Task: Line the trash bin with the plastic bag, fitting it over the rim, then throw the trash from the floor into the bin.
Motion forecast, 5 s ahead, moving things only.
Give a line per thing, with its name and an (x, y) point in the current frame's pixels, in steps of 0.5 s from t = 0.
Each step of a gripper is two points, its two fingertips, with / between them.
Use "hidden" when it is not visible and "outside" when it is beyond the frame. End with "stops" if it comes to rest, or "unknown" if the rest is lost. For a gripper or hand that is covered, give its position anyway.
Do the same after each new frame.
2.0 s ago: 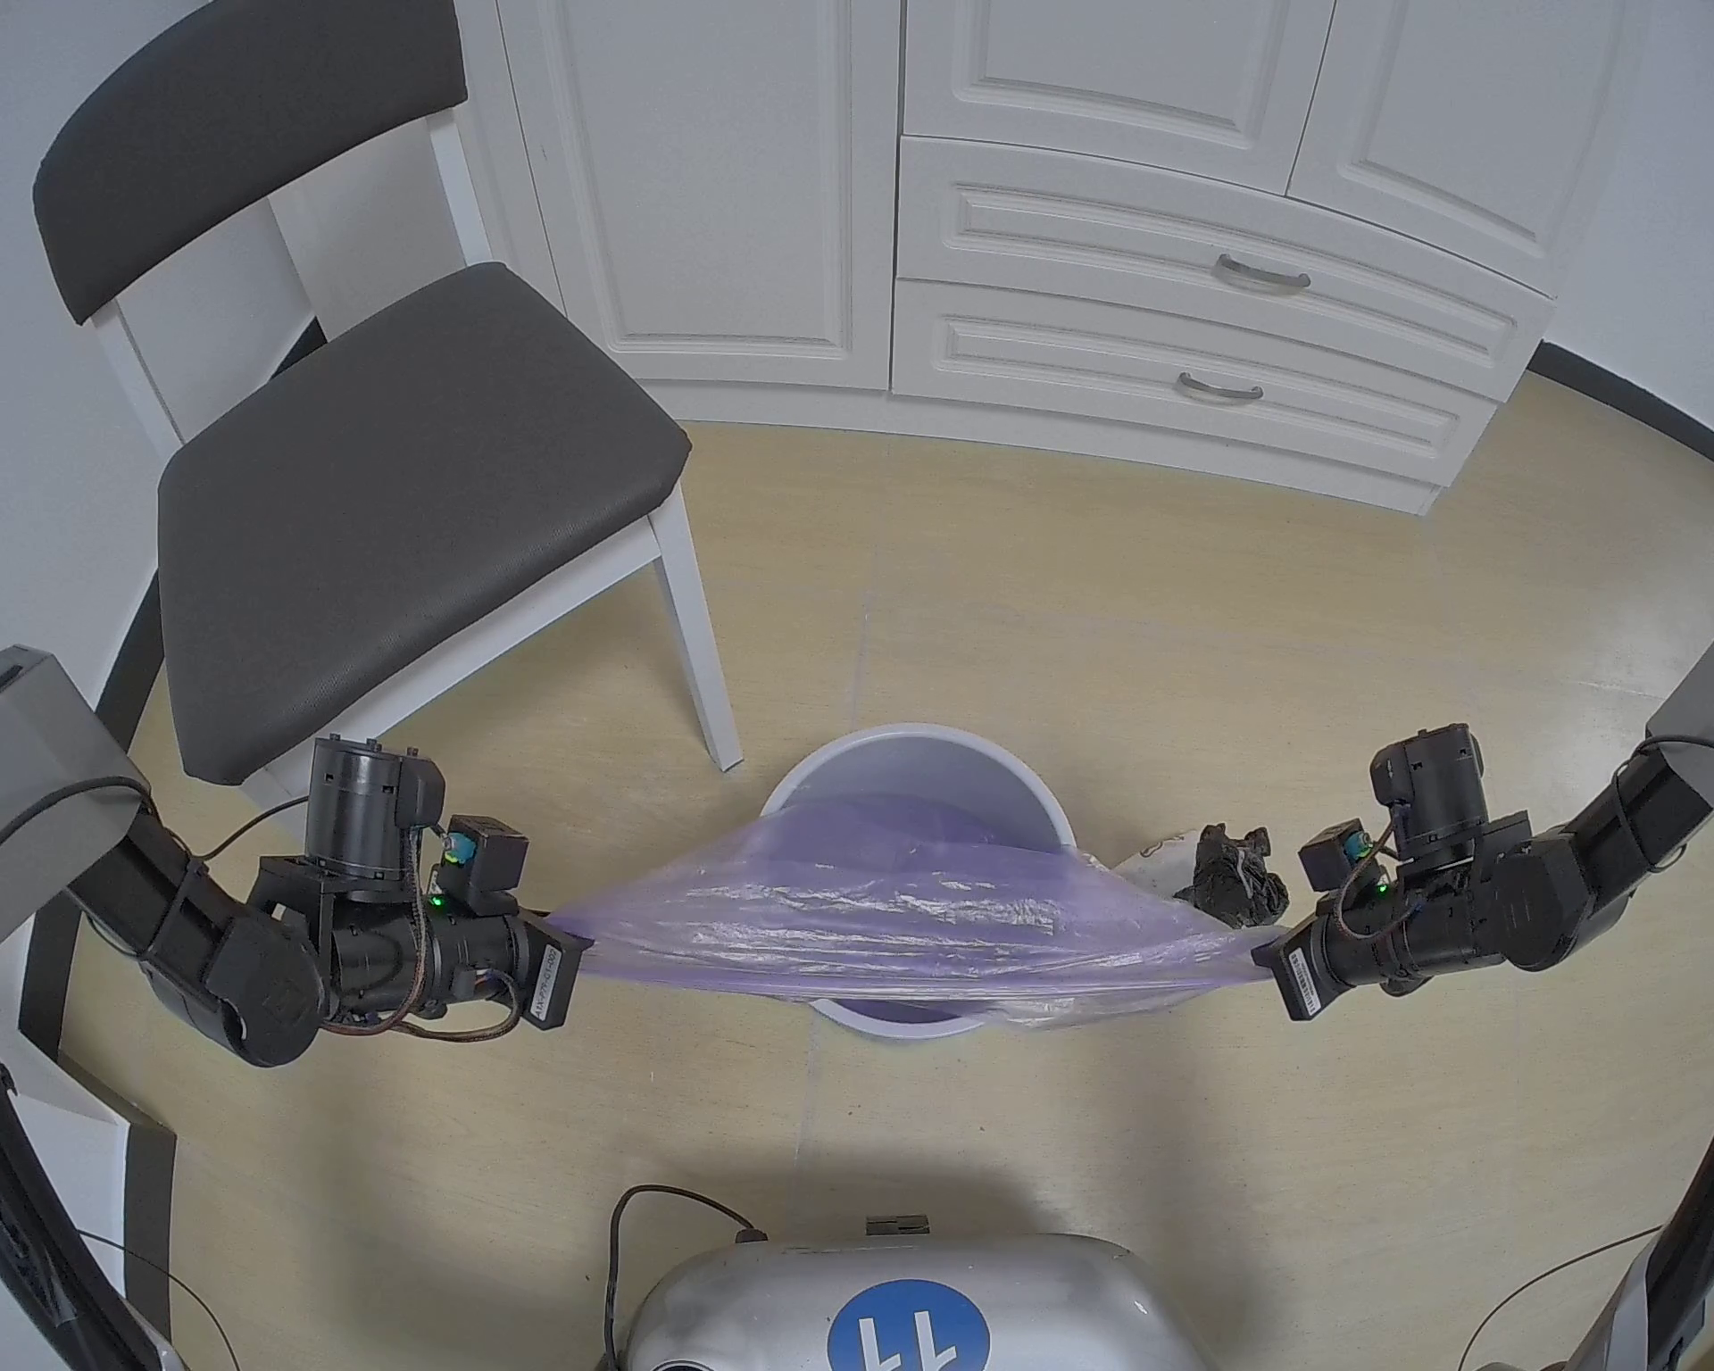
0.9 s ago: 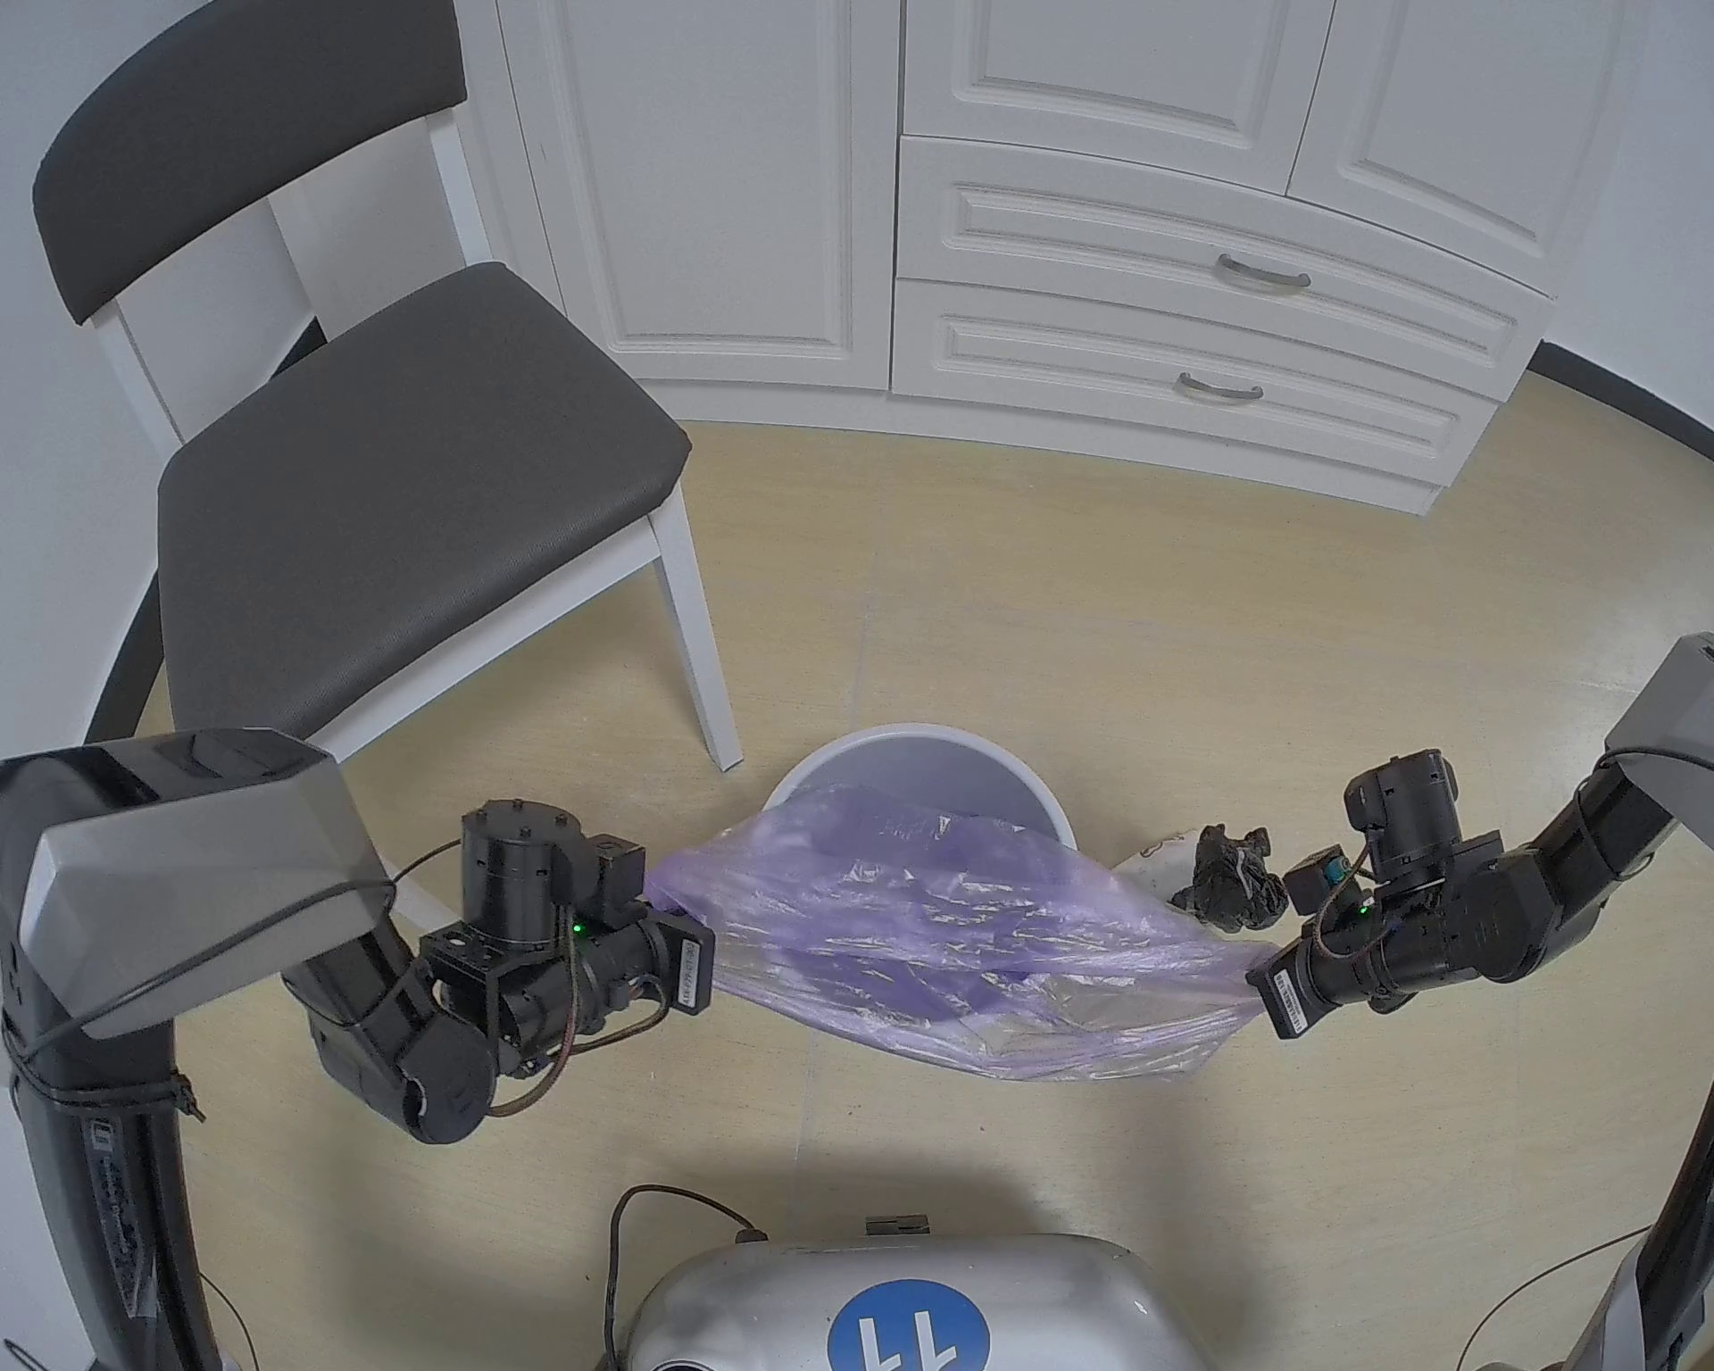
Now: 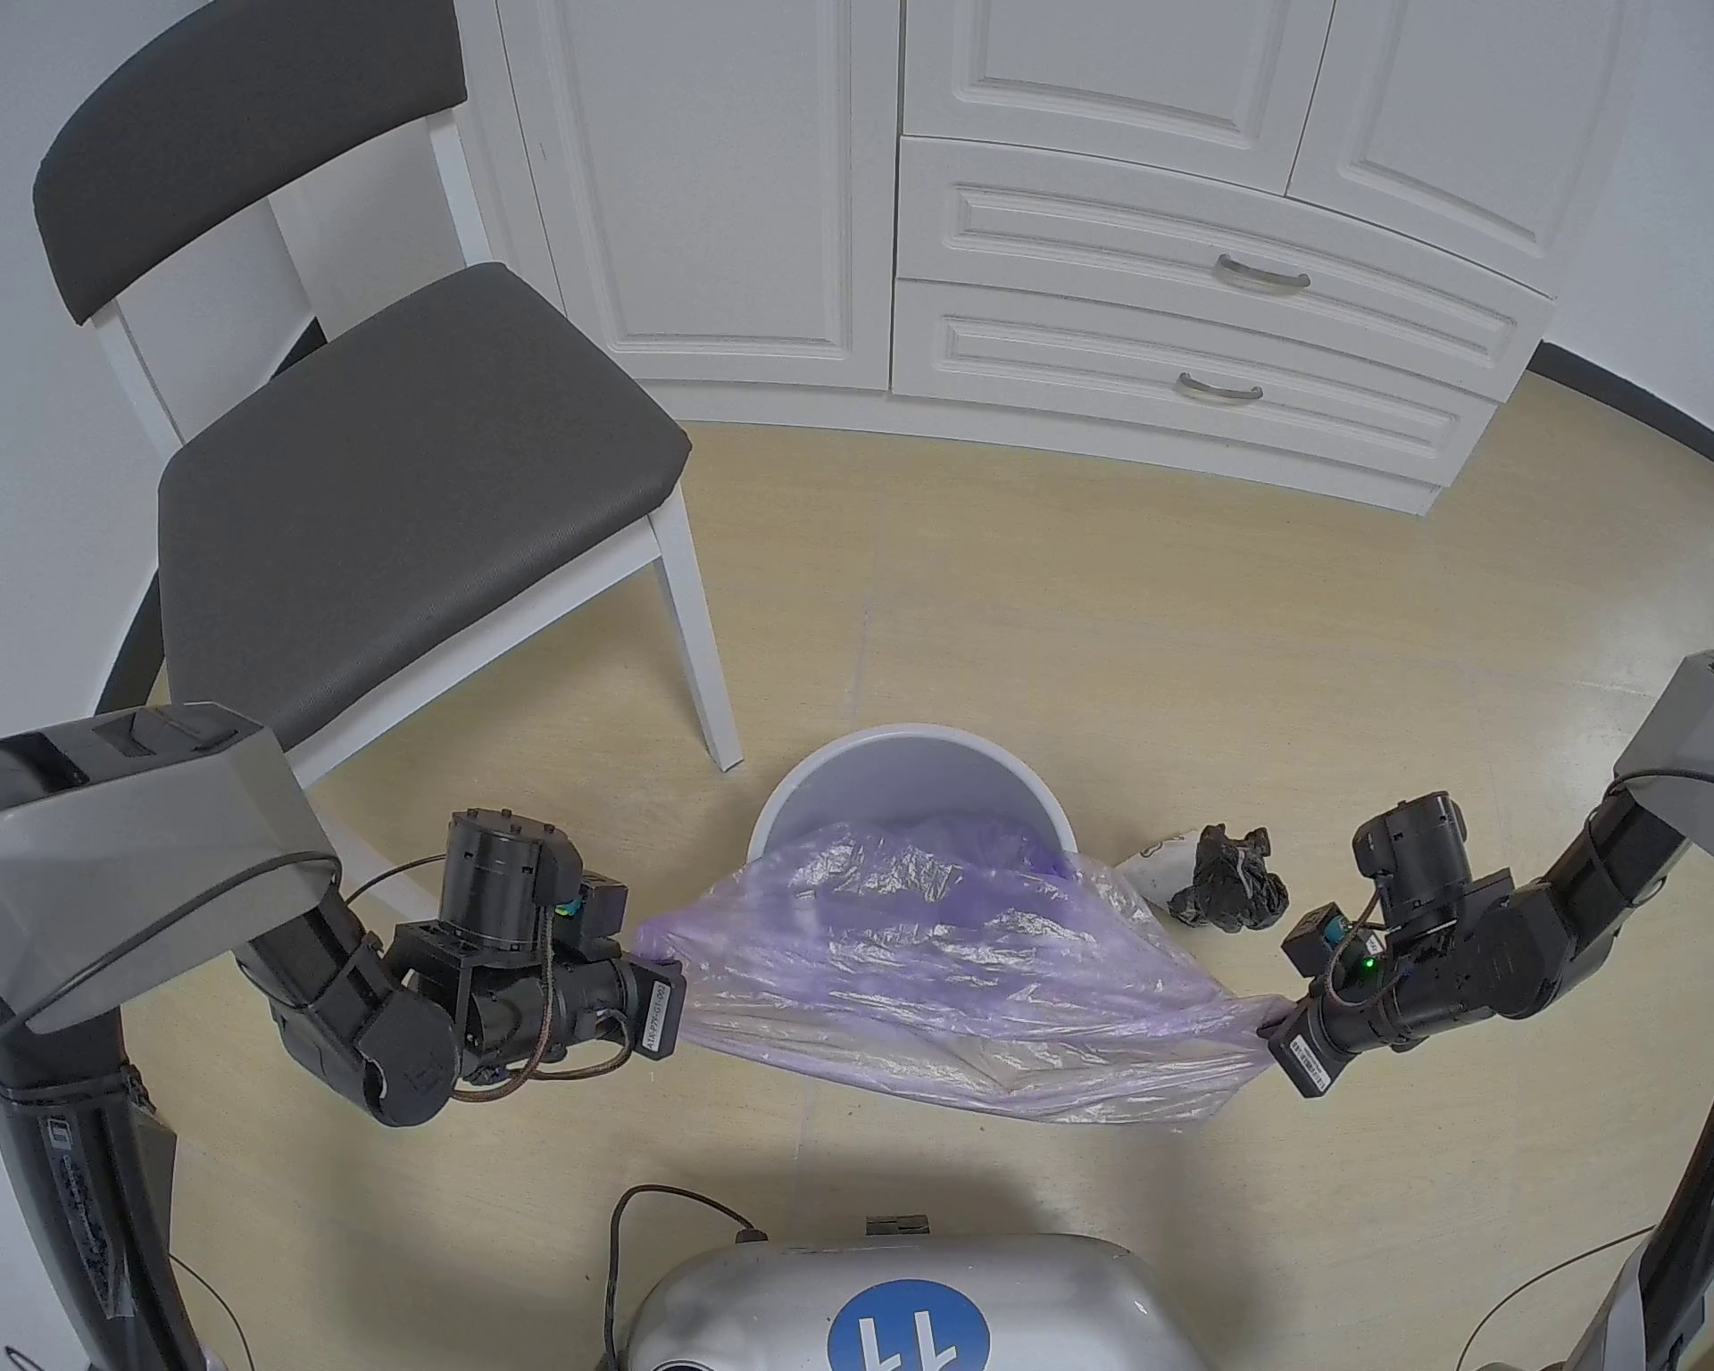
purple plastic bag: (948, 972) (932, 940) (927, 934) (944, 936) (986, 934) (980, 934) (953, 921) stops
robot's left gripper: (669, 965)/(675, 968) (693, 923)/(700, 925) (668, 880)/(675, 882) (671, 891)/(678, 893) (667, 914)/(673, 916) (654, 920)/(660, 922) stops
robot's right gripper: (1267, 1035)/(1271, 1030) (1218, 973)/(1223, 970) (1207, 948)/(1215, 943) (1185, 983)/(1254, 910) (1271, 967)/(1309, 900) (1278, 969)/(1312, 905) (1309, 916)/(1339, 858) (1302, 890)/(1331, 830) (1267, 954)/(1282, 886) (1256, 975)/(1256, 918) (1250, 990)/(1248, 935)

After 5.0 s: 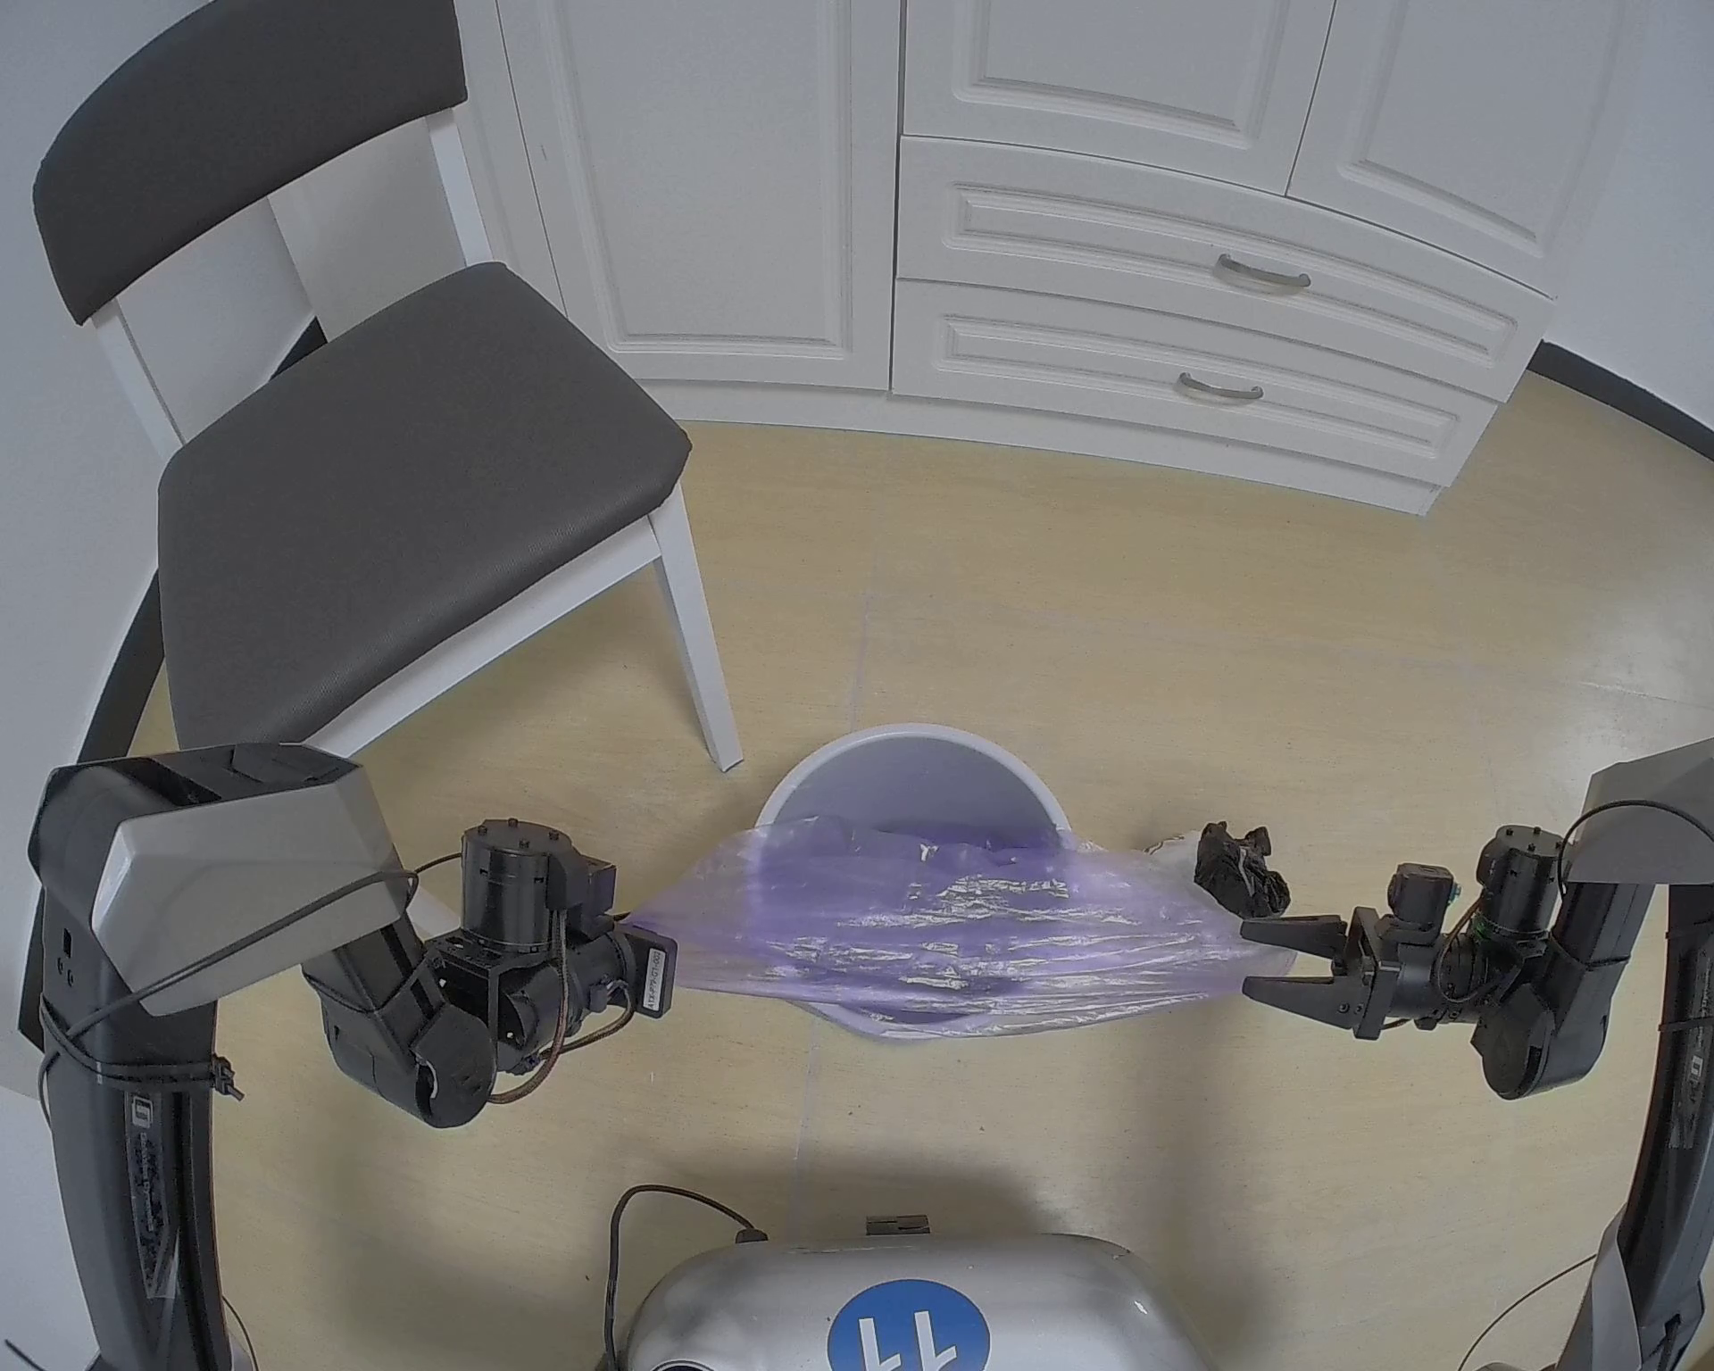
robot's left gripper: (644, 921)/(650, 923) (644, 925)/(650, 927) (640, 927)/(646, 929) (635, 930)/(641, 932) (645, 932)/(652, 935) (602, 918)/(724, 967) (598, 904)/(723, 955) (591, 893)/(717, 944) (581, 886)/(708, 936) (575, 883)/(701, 931) (571, 878)/(697, 926)
robot's right gripper: (1250, 990)/(1248, 935) (1247, 992)/(1244, 937) (1263, 975)/(1262, 916) (1287, 942)/(1291, 880) (1178, 877)/(1246, 822) (1056, 940)/(1171, 848) (1027, 1023)/(1130, 911) (973, 953)/(1080, 841) (953, 989)/(1034, 864) (951, 953)/(1031, 832) (969, 909)/(995, 871)

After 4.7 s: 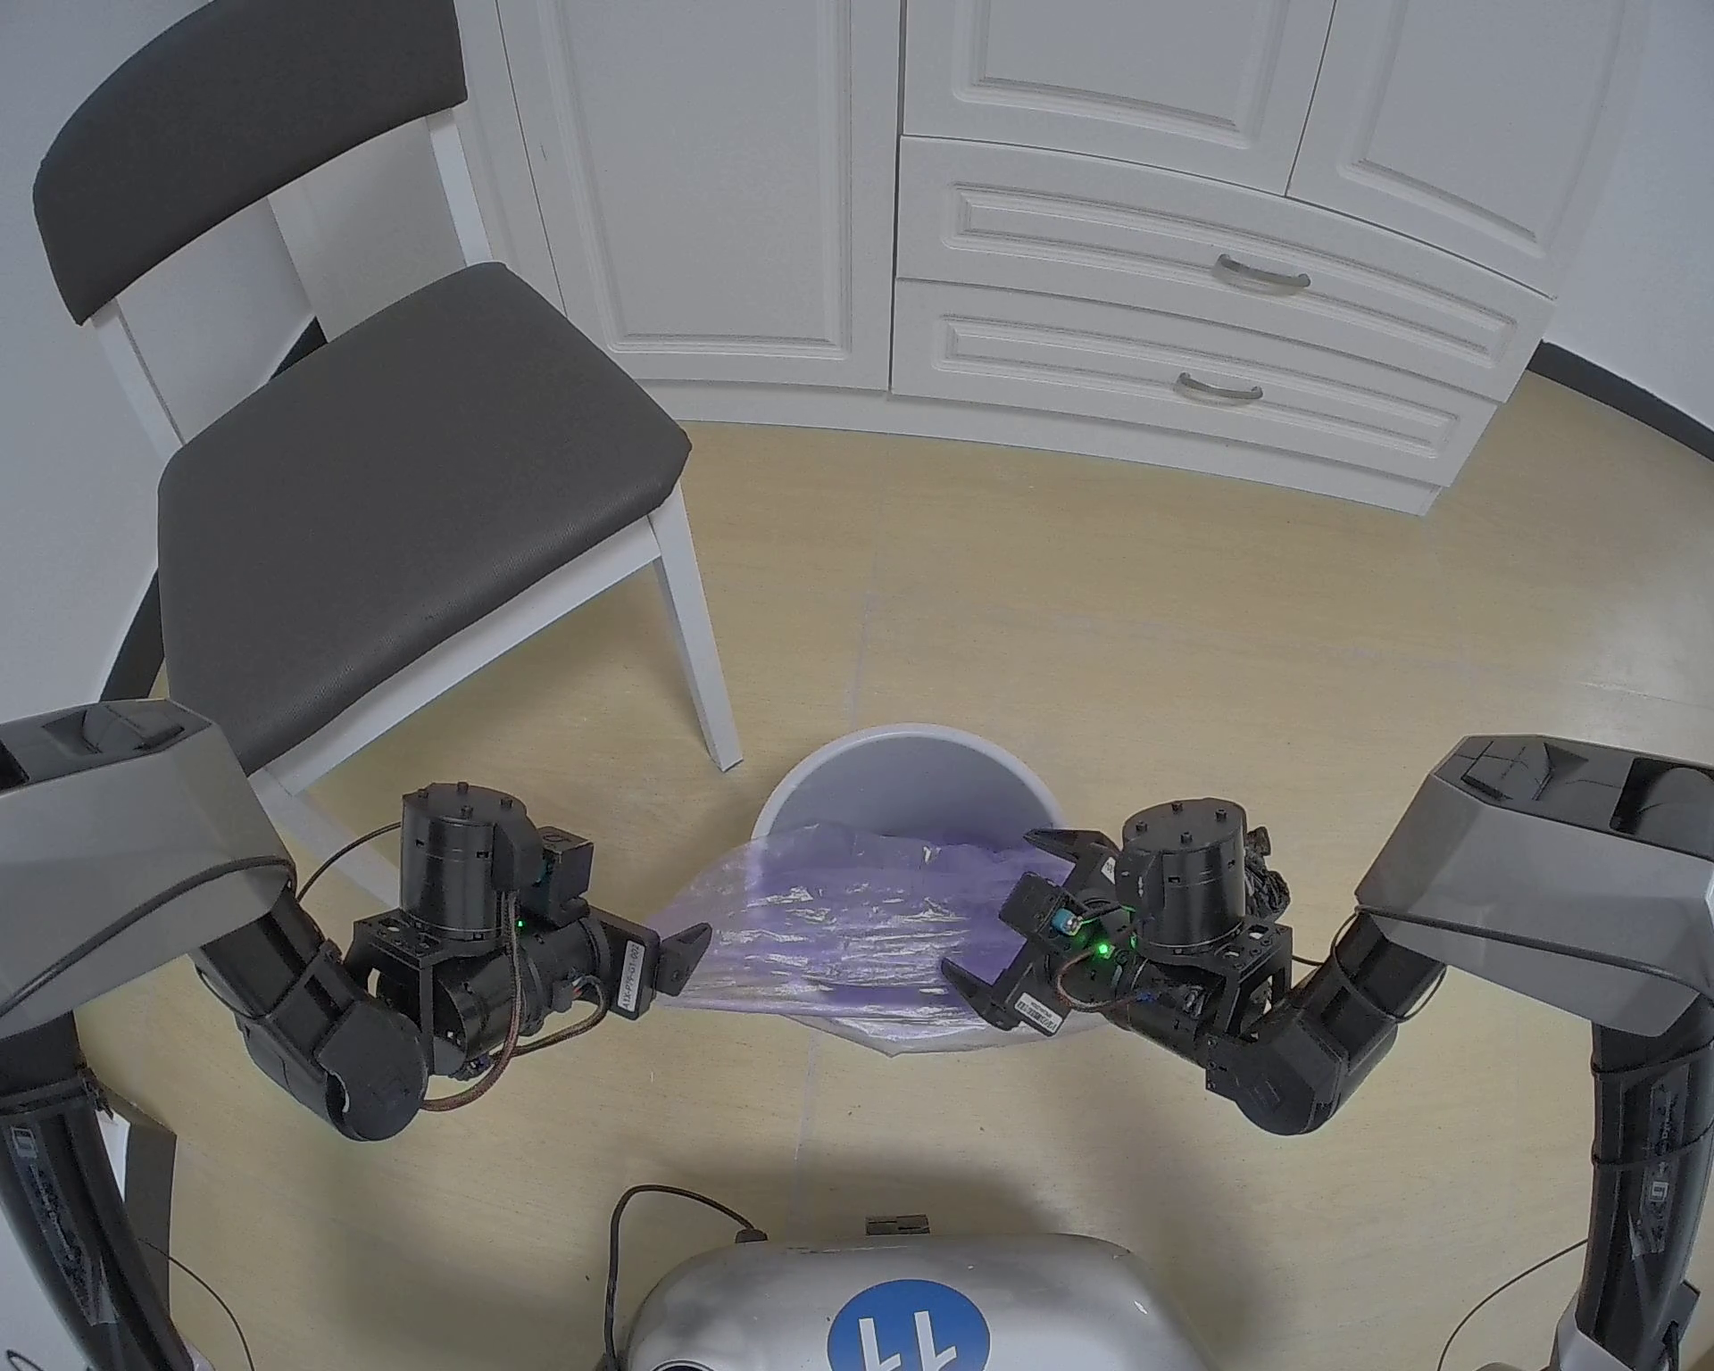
purple plastic bag: (935, 934) (938, 887) (941, 839) (936, 815) (925, 808) (917, 803) (916, 803) (916, 803) (916, 803) (918, 808) (927, 824)
robot's left gripper: (574, 881)/(700, 930) (568, 875)/(694, 922) (560, 859)/(687, 903) (559, 849)/(686, 891) (560, 848)/(687, 890) (561, 842)/(688, 884) (556, 839)/(684, 883) (548, 832)/(677, 875) (545, 831)/(674, 874) (544, 833)/(672, 877) (537, 837)/(665, 887)
robot's right gripper: (952, 963)/(1030, 844) (977, 861)/(981, 855) (949, 703)/(955, 699) (916, 616)/(922, 614) (825, 683)/(907, 654) (815, 693)/(937, 637) (947, 809)/(1053, 706) (969, 1022)/(1015, 885) (948, 988)/(995, 870) (945, 942)/(961, 902) (954, 967)/(956, 960)

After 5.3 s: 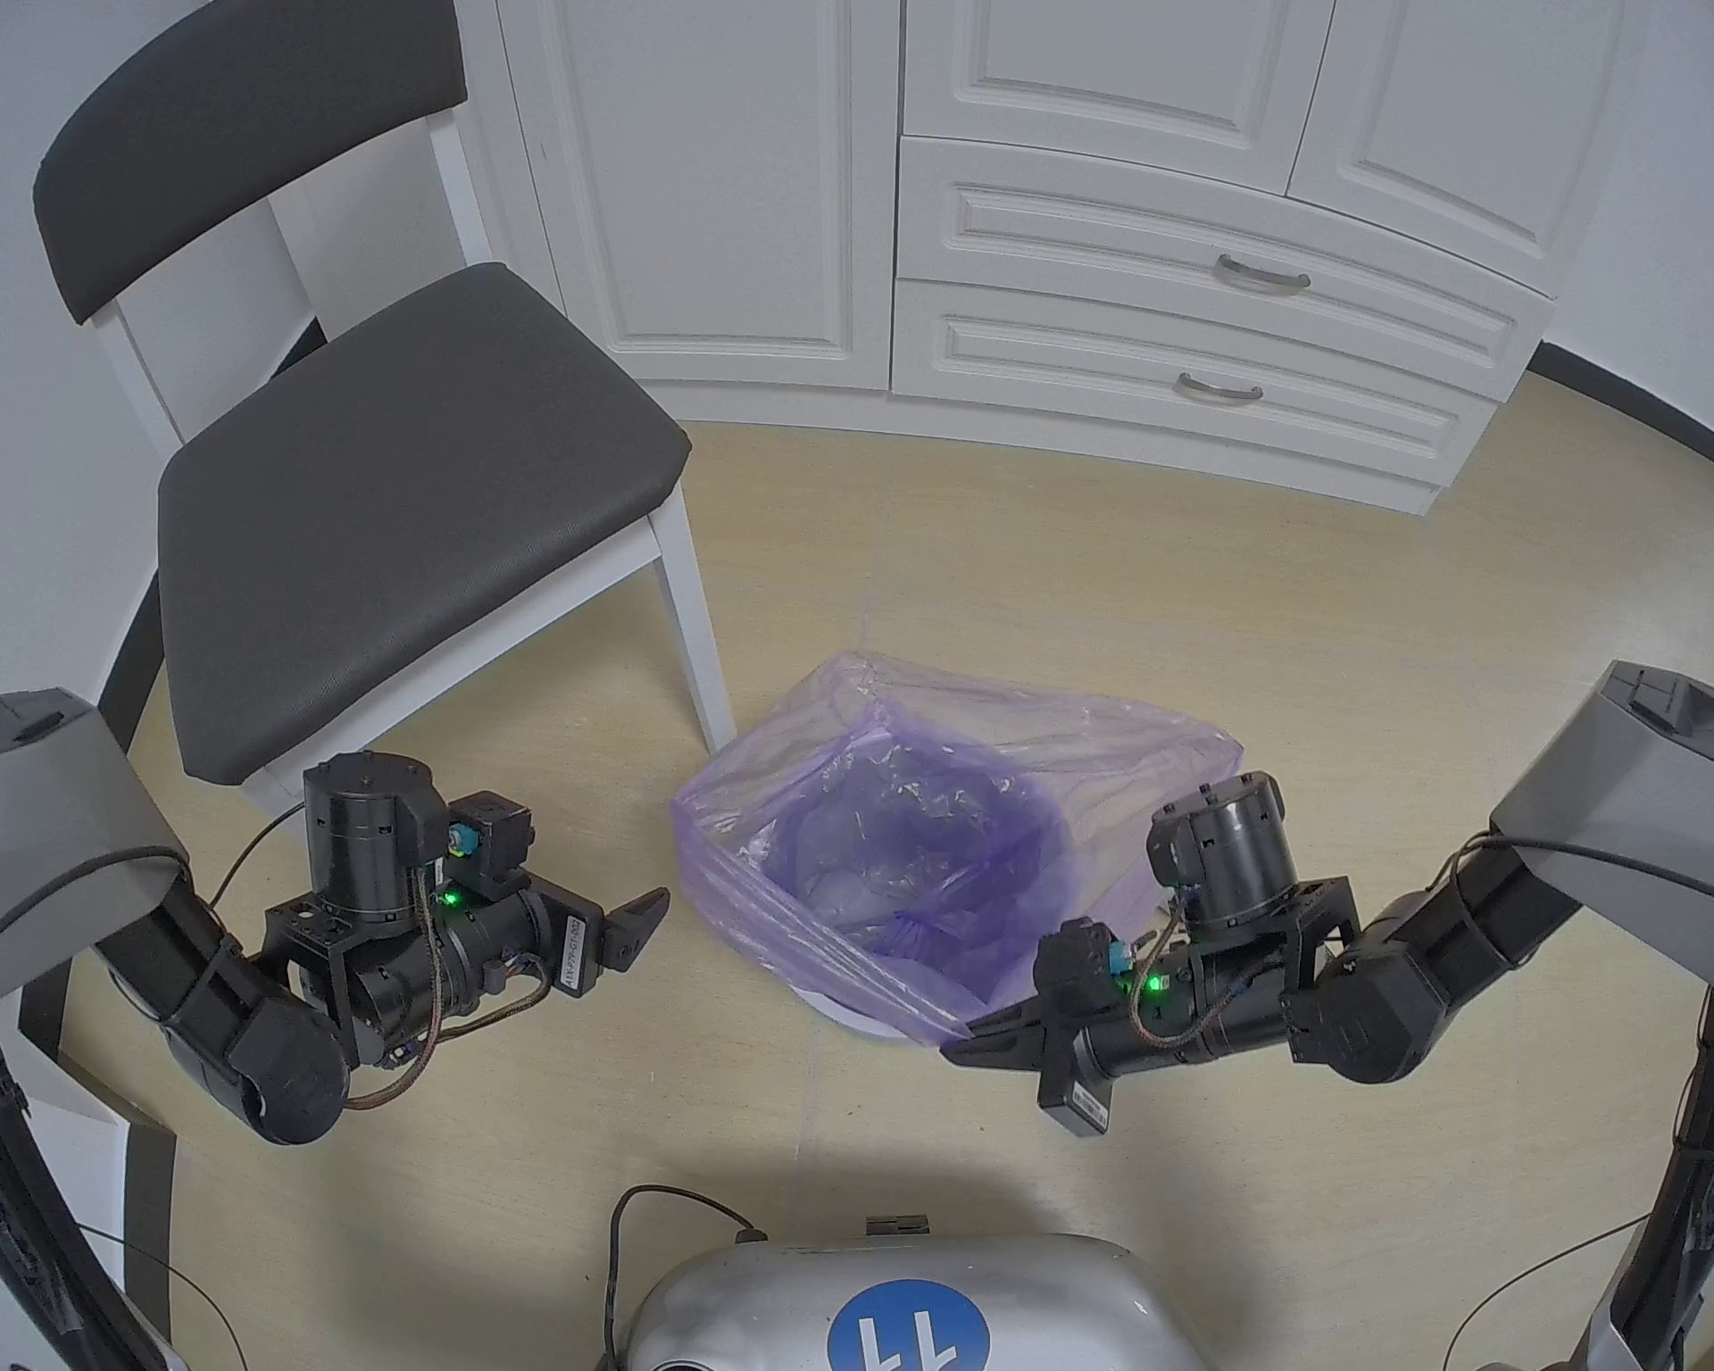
purple plastic bag: (940, 843) (945, 876) (930, 878) stops
robot's left gripper: (530, 838)/(659, 895) (521, 834)/(650, 893) (520, 831)/(649, 889) (523, 835)/(653, 894) (526, 834)/(660, 895) (562, 826)/(708, 885) (635, 793)/(791, 842) (642, 777)/(786, 823) (624, 770)/(766, 813) (600, 748)/(740, 782) (585, 750)/(719, 780)
robot's right gripper: (951, 1054)/(952, 1047) (925, 1116)/(927, 1109) (870, 1101)/(871, 1095) (867, 1217)/(892, 1089) (843, 1164)/(908, 1013) (925, 1064)/(1029, 965) (985, 847)/(1109, 823) (1028, 738)/(1144, 737) (937, 863)/(1065, 833) (947, 850)/(1064, 833) (956, 761)/(1069, 755)

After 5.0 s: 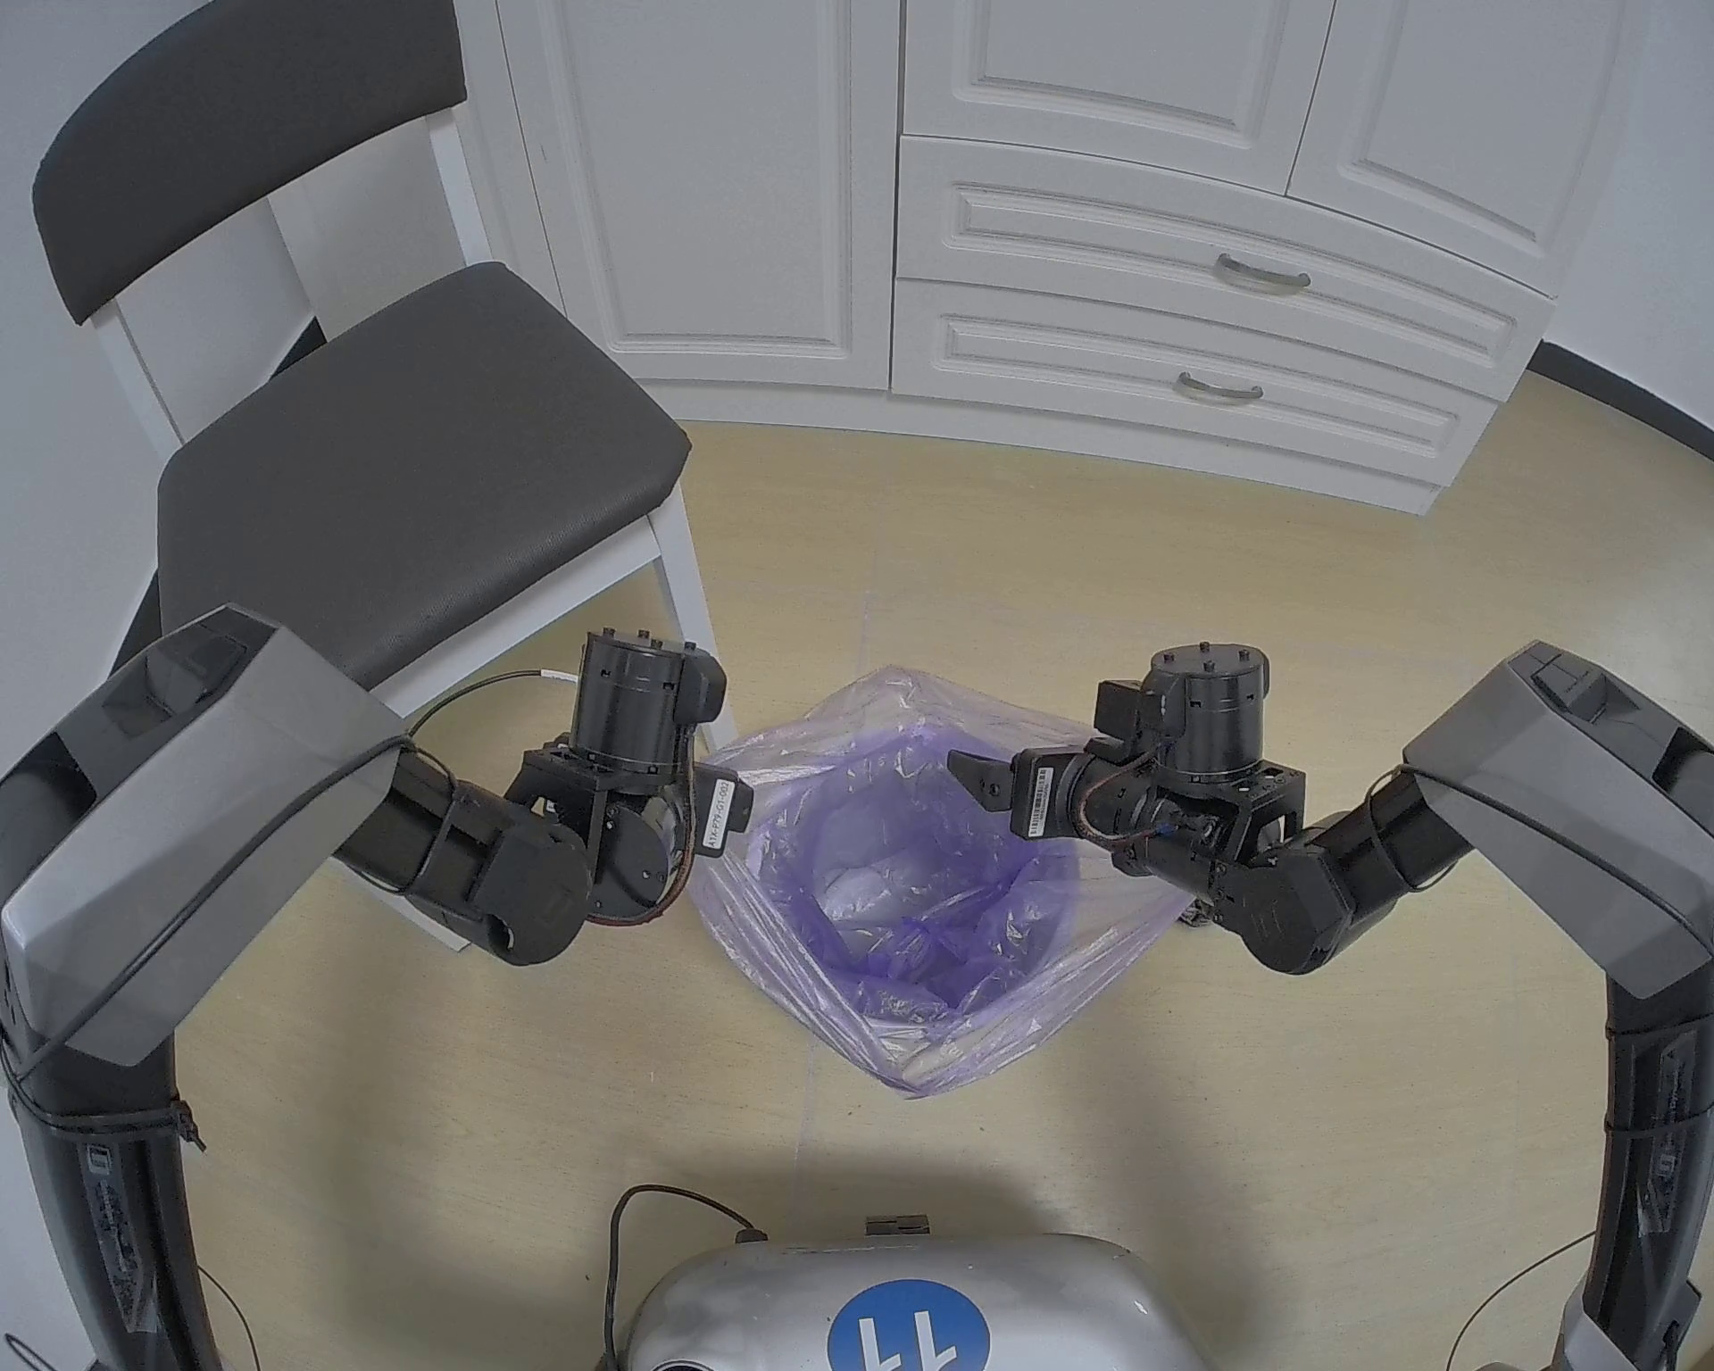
purple plastic bag: (932, 870) (926, 855) (922, 841) (917, 832) (907, 842) (904, 850) (905, 855) (901, 866) (892, 881) stops
robot's left gripper: (585, 750)/(719, 780) (560, 730)/(689, 749) (557, 710)/(684, 721) (574, 710)/(697, 717) (555, 764)/(671, 773) (549, 750)/(676, 762) (553, 811)/(684, 839) (558, 886)/(689, 918) (535, 876)/(672, 907) (560, 822)/(699, 849) (621, 812)/(759, 853)
robot's right gripper: (956, 761)/(1069, 755) (962, 712)/(1068, 723) (958, 703)/(1061, 717) (975, 692)/(1072, 710) (980, 712)/(1073, 731) (990, 718)/(1091, 734) (986, 777)/(1095, 783) (998, 858)/(1109, 847) (952, 1003)/(1064, 955) (896, 1110)/(1005, 1049) (814, 1109)/(928, 1064)

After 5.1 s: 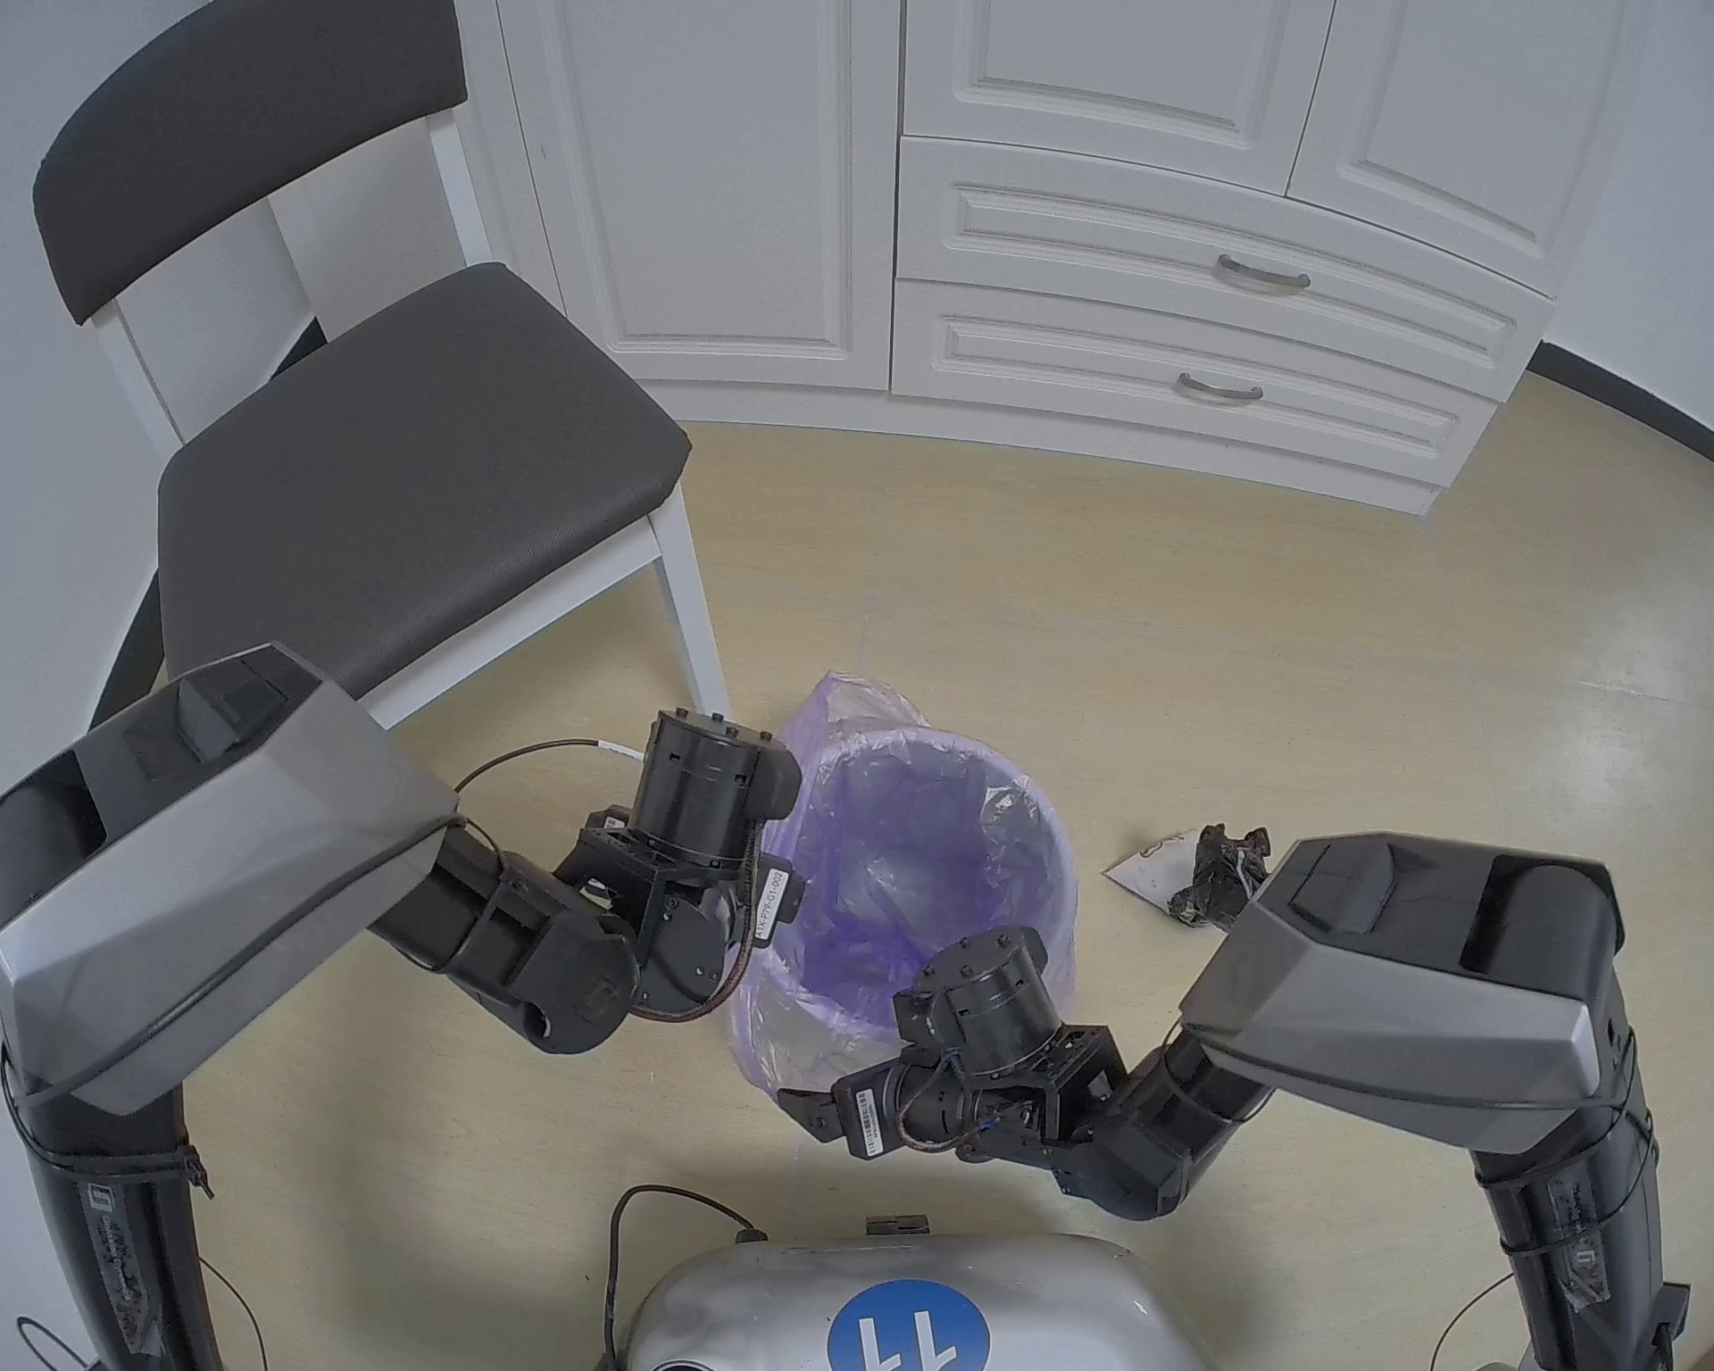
robot's left gripper: (631, 822)/(769, 865) (657, 845)/(790, 901) (606, 829)/(736, 877) (578, 805)/(704, 840) (581, 813)/(699, 826) (585, 858)/(696, 871) (556, 853)/(671, 862) (520, 829)/(650, 842) (590, 922)/(718, 936) (606, 914)/(720, 924) (611, 927)/(724, 930)
robot's right gripper: (790, 1098)/(905, 1056) (777, 1123)/(890, 1081) (778, 1122)/(892, 1081) (780, 1119)/(894, 1078) (783, 1115)/(897, 1075) (788, 1119)/(901, 1078) (801, 1115)/(924, 1056) (892, 993)/(1024, 923) (1075, 801)/(1180, 781) (1100, 785)/(1200, 779) (1085, 826)/(1182, 819)

